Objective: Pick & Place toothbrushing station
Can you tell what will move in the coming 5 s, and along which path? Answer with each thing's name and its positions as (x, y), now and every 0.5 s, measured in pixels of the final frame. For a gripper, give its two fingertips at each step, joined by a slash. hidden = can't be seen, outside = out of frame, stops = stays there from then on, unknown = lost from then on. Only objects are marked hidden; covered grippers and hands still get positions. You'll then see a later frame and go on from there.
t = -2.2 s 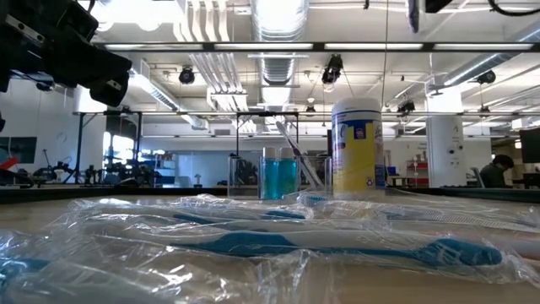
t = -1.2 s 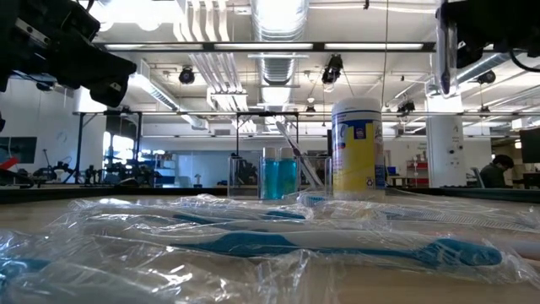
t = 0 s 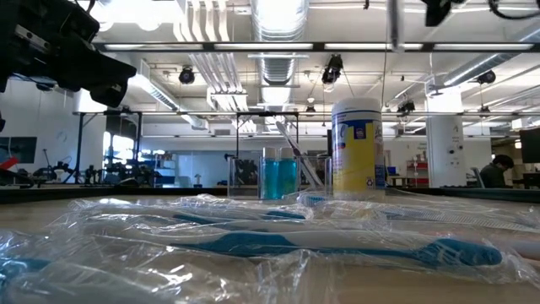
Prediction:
wrapped purple toothbrush: (393, 8) (318, 35) (300, 86) (302, 124) (304, 141) (303, 150) stops
robot's right gripper: outside (303, 20)/(304, 21) (294, 81)/(295, 81) (294, 108)/(295, 108) (294, 124)/(295, 124) (296, 140)/(297, 139) (296, 142)/(299, 142) (291, 138)/(297, 137) (295, 118)/(304, 117) outside outside

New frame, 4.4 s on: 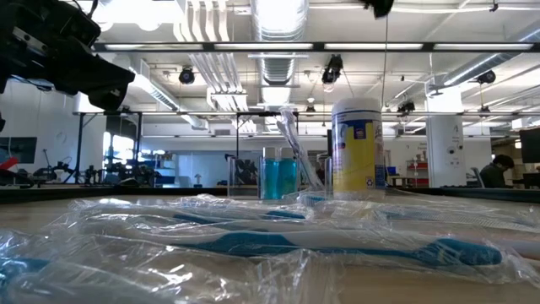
robot's left gripper: (129, 84)/(127, 83) (128, 85)/(126, 83) (128, 85)/(126, 83) (129, 84)/(126, 83) (131, 75)/(129, 74) (133, 68)/(131, 66) (132, 72)/(130, 71) (132, 72)/(130, 71) (131, 79)/(128, 77) (128, 85)/(126, 84) (127, 89)/(125, 87)
robot's right gripper: outside outside outside (447, 8)/(447, 8) (443, 26)/(443, 26) (440, 43)/(440, 44) (421, 73)/(421, 73) (396, 73)/(396, 73) (378, 108)/(378, 108) (344, 153)/(348, 157) (357, 188)/(360, 188)

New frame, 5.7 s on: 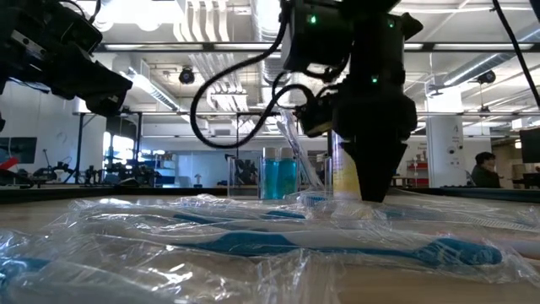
wrapped blue and white toothbrush: (384, 200) (387, 201) (368, 179) (273, 33) (257, 41) (259, 52) (254, 46) (253, 46) (253, 45) (252, 43) (243, 36)
robot's left gripper: (126, 91)/(124, 90) (126, 91)/(124, 90) (126, 92)/(124, 91) (129, 84)/(126, 82) (139, 44)/(137, 42) (164, 47)/(160, 44) (208, 30)/(199, 15) (249, 30)/(241, 16) (257, 11)/outside (257, 8)/(252, 1) (254, 12)/(252, 10)
robot's right gripper: (368, 218)/(370, 214) (371, 217)/(370, 215) (350, 187)/(350, 187) (258, 23)/(258, 24) (246, 19)/(246, 20) (253, 39)/(253, 39) (247, 33)/(247, 33) (246, 35)/(246, 35) (246, 35)/(246, 35) (246, 26)/(246, 26) (245, 26)/(247, 30)

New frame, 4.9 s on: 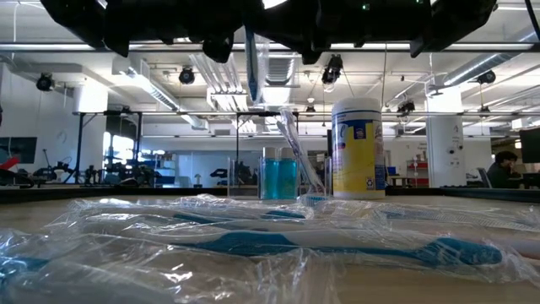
wrapped blue and white toothbrush: (251, 39) (213, 24) (162, 27) (111, 31) (109, 39) (116, 45) (134, 13) (196, 21) (232, 76) (239, 107) (242, 129)
robot's left gripper: (254, 7)/(253, 6) outside (129, 1)/outside (108, 17)/(106, 16) (124, 42)/(123, 41) (125, 52)/(124, 51) outside outside (239, 56)/(239, 55) (249, 99)/(249, 99) (253, 131)/(253, 130)
robot's right gripper: (245, 24)/(246, 27) (253, 5)/(256, 17) outside outside (398, 23)/(397, 23) (396, 27)/(396, 27) (396, 26)/(395, 26) (390, 25)/(390, 25) (390, 26)/(390, 27) stops

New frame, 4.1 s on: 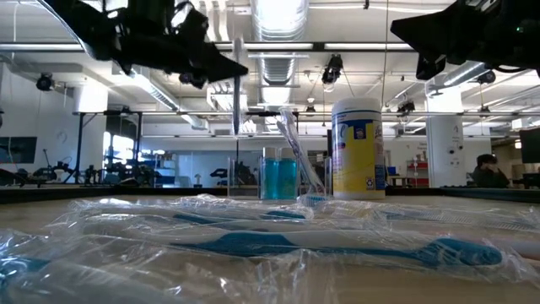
wrapped blue and white toothbrush: (237, 89) (240, 111) (243, 133) (246, 151) (252, 153) stops
robot's left gripper: (243, 66)/(244, 65) (250, 108)/(251, 108) (253, 132)/(253, 131) (252, 133)/(253, 133) (251, 127)/(254, 125) (198, 16)/(195, 10) (139, 38)/(139, 37) (134, 63)/(134, 63) (134, 73)/(134, 73) stops
robot's right gripper: (389, 27)/(389, 27) (389, 28)/(389, 28) (388, 30)/(388, 30) (388, 30)/(388, 30) (389, 29)/(389, 29) (388, 33)/(388, 33) (390, 28)/(390, 28) (379, 8)/(379, 8) (364, 76)/(364, 76) (394, 153)/(393, 156) (410, 229)/(407, 225)

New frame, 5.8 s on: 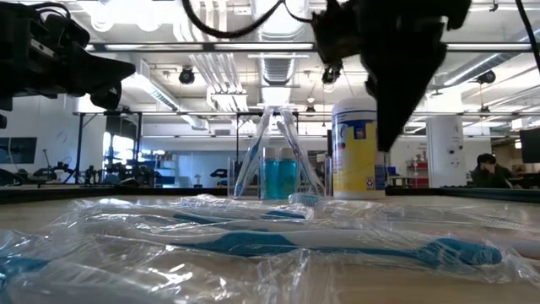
wrapped blue and white toothbrush: (397, 212) (398, 212) (399, 212) (402, 212) (364, 153) (375, 13) (413, 15) (430, 23) (426, 24) (401, 16) (360, 3)
robot's left gripper: (130, 79)/(129, 78) (128, 78)/(126, 77) (128, 79)/(126, 77) (128, 79)/(126, 77) (128, 79)/(126, 77) (129, 79)/(127, 78) (130, 81)/(129, 80) (131, 81)/(129, 80) (131, 81)/(129, 80) (125, 36)/(123, 35) (131, 12)/(129, 10)
robot's right gripper: (383, 152)/(383, 156) (409, 191)/(406, 187) (412, 222)/(409, 213) (417, 230)/(414, 226) (380, 162)/(379, 162) (375, 21)/(374, 23) (412, 19)/(411, 20) (430, 37)/(429, 38) (432, 35)/(430, 36) (398, 23)/(397, 24) outside

